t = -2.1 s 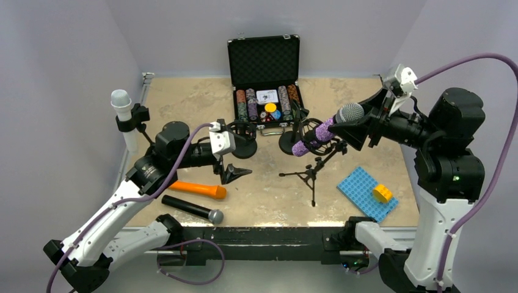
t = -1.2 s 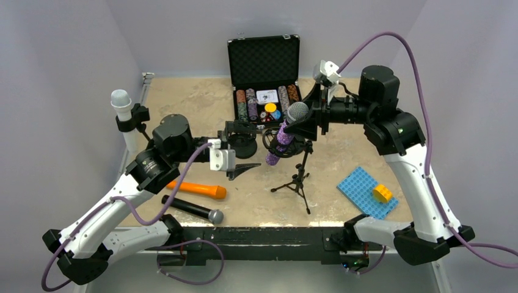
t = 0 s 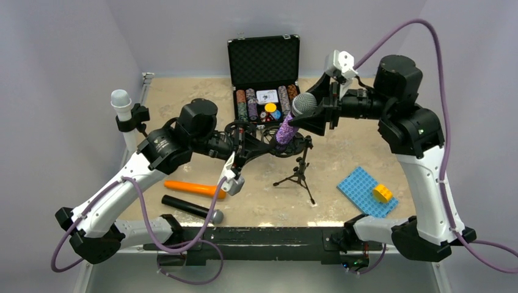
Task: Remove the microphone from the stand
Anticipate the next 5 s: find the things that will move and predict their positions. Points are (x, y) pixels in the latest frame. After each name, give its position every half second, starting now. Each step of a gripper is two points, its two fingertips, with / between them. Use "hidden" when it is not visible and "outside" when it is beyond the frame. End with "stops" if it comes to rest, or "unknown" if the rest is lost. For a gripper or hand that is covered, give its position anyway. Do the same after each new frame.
purple glitter microphone: (293, 121) (302, 106) (302, 99) (294, 103) (265, 110) (222, 129) (206, 189) (208, 178) (201, 182) (197, 188) (197, 189)
orange microphone: (196, 189) (196, 189) (196, 189) (196, 189) (196, 189) (196, 189) (196, 189) (196, 188) (194, 192) (190, 202) (190, 201)
robot's left gripper: (270, 150)/(270, 151) (269, 152)/(261, 166) (263, 108)/(265, 141) (287, 102)/(290, 126) (276, 105)/(278, 119) (207, 113)/(210, 128) (197, 184)/(192, 194) (201, 167)/(198, 176) (195, 171)/(191, 180) (193, 181)/(189, 194) (193, 178)/(190, 192)
robot's right gripper: (290, 119)/(293, 101) (301, 101)/(307, 78) (300, 99)/(304, 76) (291, 102)/(290, 80) (291, 119)/(291, 84) (310, 137)/(316, 102) (311, 134)/(318, 102) (313, 137)/(320, 107) (313, 136)/(322, 106) (307, 137)/(315, 112) (305, 144)/(311, 120)

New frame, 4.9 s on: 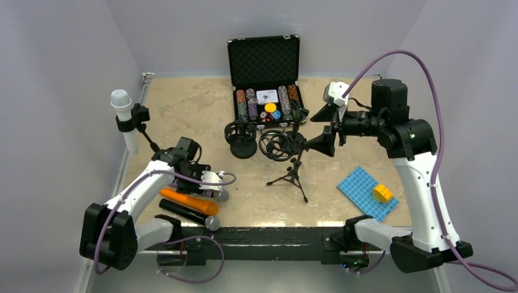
black tripod stand with shock mount: (289, 159) (289, 159) (295, 161) (303, 166) (308, 177) stops
robot's left gripper: (193, 178)/(190, 192) (201, 170)/(199, 187) (212, 174)/(210, 191) (230, 170)/(227, 188) (268, 162)/(264, 178) (303, 155)/(301, 166) (301, 164)/(298, 174) (302, 163)/(299, 174) (304, 163)/(302, 171) (303, 165)/(302, 170) (301, 168)/(301, 172)
robot's right gripper: (305, 143)/(311, 119) (297, 150)/(303, 127) (303, 143)/(306, 136) (310, 147)/(312, 143) (315, 161)/(316, 156) (316, 162)/(317, 156) (316, 158)/(317, 153) (317, 158)/(318, 153) (317, 157)/(318, 153) (316, 156)/(317, 151) (317, 161)/(317, 156)

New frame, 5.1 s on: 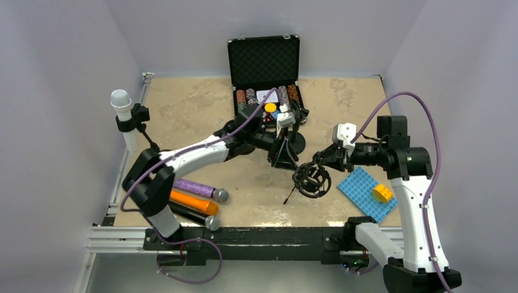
robot's left gripper: (299, 160)/(299, 169) (299, 161)/(294, 179) (301, 163)/(296, 179) (297, 170)/(293, 183) (296, 159)/(294, 176) (299, 166)/(296, 182) (296, 172)/(292, 186) (281, 181)/(278, 195) (256, 167)/(255, 182) (246, 171)/(246, 187) (247, 170)/(246, 186)
robot's right gripper: (317, 161)/(317, 156) (317, 160)/(317, 155) (316, 159)/(317, 155) (316, 159)/(317, 154) (316, 158)/(316, 153) (316, 158)/(317, 154) (316, 158)/(316, 153) (315, 155)/(315, 150) (308, 161)/(309, 157) (315, 173)/(318, 155) (321, 172)/(321, 149)

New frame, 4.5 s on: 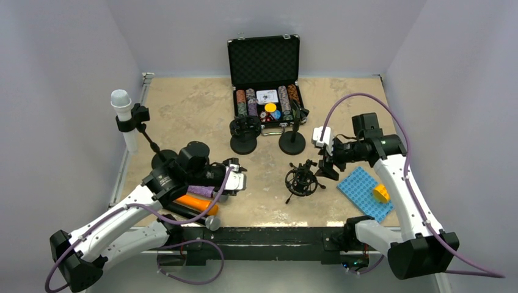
black tripod stand with shock mount: (302, 180) (302, 180) (302, 177) (306, 169) (324, 147) (330, 134) (335, 123) stops
white microphone: (125, 121) (125, 121) (125, 121) (125, 121) (125, 121) (125, 121) (125, 121) hidden hidden hidden (136, 122)
robot's left gripper: (246, 171)/(246, 187) (247, 170)/(246, 186) (246, 169)/(245, 186) (245, 168)/(245, 184) (245, 167)/(244, 184) (241, 164)/(240, 181) (214, 126)/(221, 151) (122, 92)/(157, 107) (94, 99)/(133, 106) (99, 98)/(133, 101) (118, 94)/(136, 96)
robot's right gripper: (316, 174)/(319, 155) (320, 171)/(320, 148) (306, 175)/(302, 162) (316, 168)/(315, 158) (332, 144)/(335, 136) (334, 120)/(339, 113) (334, 111)/(349, 98) (333, 100)/(351, 85) (302, 109)/(313, 84) (301, 111)/(311, 85) (303, 117)/(314, 92)

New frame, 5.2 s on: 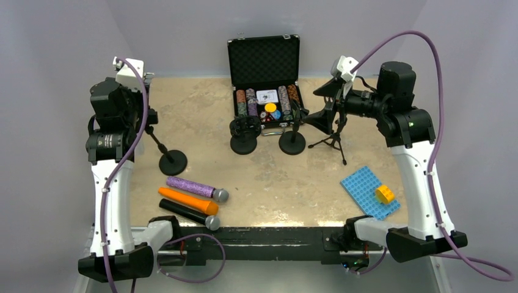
white microphone: (136, 122) (148, 123) (172, 137) (201, 140) (228, 140) (240, 138) (243, 136) (247, 148) (247, 151) (249, 145) (250, 140)
black round-base stand with clip: (159, 143) (178, 148) (201, 174) (219, 187) (240, 184) (252, 176) (255, 173) (255, 180) (256, 181) (257, 176) (259, 171)
robot's left gripper: (122, 96)/(140, 98) (139, 85)/(157, 92) (187, 107)/(197, 121) (225, 115)/(228, 131) (251, 120)/(254, 136) (261, 111)/(266, 127) (263, 109)/(270, 127) (269, 126)/(272, 150) (262, 138)/(261, 160) (265, 132)/(266, 148) (263, 120)/(268, 134)
robot's right gripper: (303, 118)/(314, 93) (303, 124)/(312, 99) (304, 128)/(313, 101) (302, 139)/(312, 115) (303, 147)/(312, 123) (288, 161)/(292, 133) (281, 158)/(284, 131) (277, 161)/(279, 134) (277, 161)/(279, 134) (273, 163)/(275, 137) (268, 164)/(269, 139)

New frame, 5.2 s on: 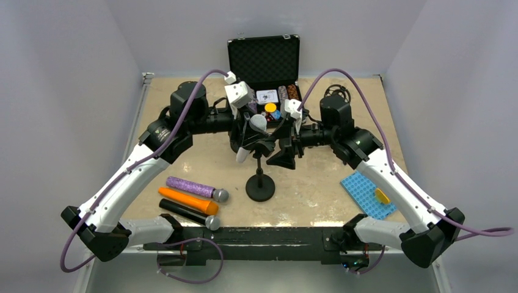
white microphone: (251, 138) (251, 138) (252, 138) (252, 137) (252, 133) (242, 112) (219, 85) hidden hidden hidden (206, 168)
black round-base stand with clip: (260, 169) (260, 169) (260, 169) (260, 170) (261, 169) (263, 163) (266, 160) (269, 160) stops
robot's left gripper: (263, 120)/(268, 133) (264, 121)/(269, 134) (265, 121)/(269, 134) (264, 120)/(269, 133) (262, 117)/(268, 131) (254, 92)/(260, 109) (215, 67)/(226, 88) (204, 69)/(214, 88) (206, 136)/(206, 151) (212, 153)/(209, 166) (217, 166)/(213, 178)
robot's right gripper: (267, 162)/(268, 139) (266, 159)/(267, 140) (266, 156)/(267, 141) (261, 156)/(262, 143) (263, 155)/(264, 145) (263, 151)/(265, 137) (266, 152)/(268, 138) (268, 162)/(272, 137) (274, 163)/(278, 134) stops

